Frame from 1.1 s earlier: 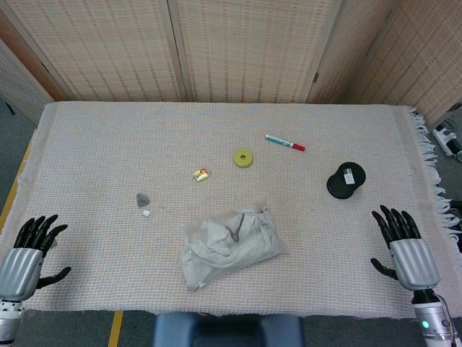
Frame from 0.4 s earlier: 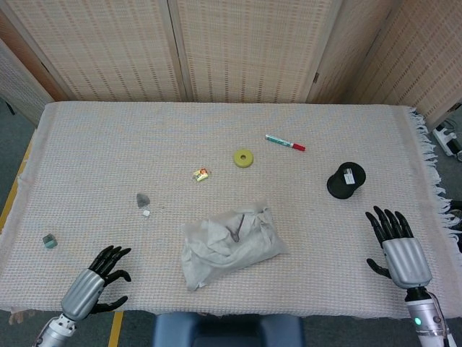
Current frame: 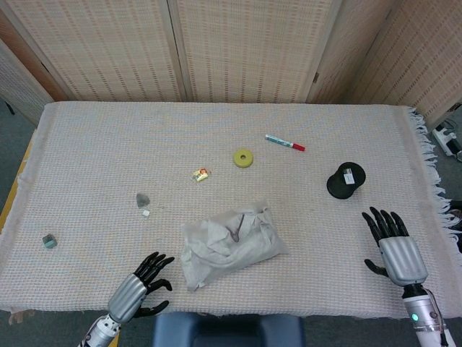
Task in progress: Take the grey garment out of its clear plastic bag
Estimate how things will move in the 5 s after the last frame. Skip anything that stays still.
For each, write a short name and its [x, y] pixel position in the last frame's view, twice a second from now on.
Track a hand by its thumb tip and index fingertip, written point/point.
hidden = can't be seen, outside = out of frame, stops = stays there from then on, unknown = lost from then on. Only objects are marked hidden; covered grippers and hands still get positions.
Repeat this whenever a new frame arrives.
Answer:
grey garment: [230, 244] [230, 244] [230, 244] [230, 243] [232, 242] [232, 241] [232, 241] [232, 241] [231, 241] [235, 244] [211, 249]
clear plastic bag: [231, 243] [231, 243] [231, 243] [232, 242] [233, 241] [233, 241] [233, 241] [232, 241] [233, 240] [246, 241] [283, 231]
left robot hand: [168, 301]/[171, 290] [184, 292]/[189, 278] [192, 288]/[198, 275] [192, 286]/[193, 279] [195, 284]/[194, 279] [193, 283]/[193, 278] [193, 282]/[192, 277] [193, 280]/[191, 275] [191, 279]/[190, 274] [183, 274]/[181, 269] [140, 256]/[138, 252]
right robot hand: [365, 260]/[362, 213] [363, 265]/[358, 217] [363, 265]/[358, 218] [339, 265]/[332, 228] [307, 262]/[299, 242] [295, 253]/[291, 243] [291, 252]/[287, 243] [287, 252]/[284, 243] [285, 251]/[284, 247] [296, 245]/[297, 241] [334, 233]/[336, 229]

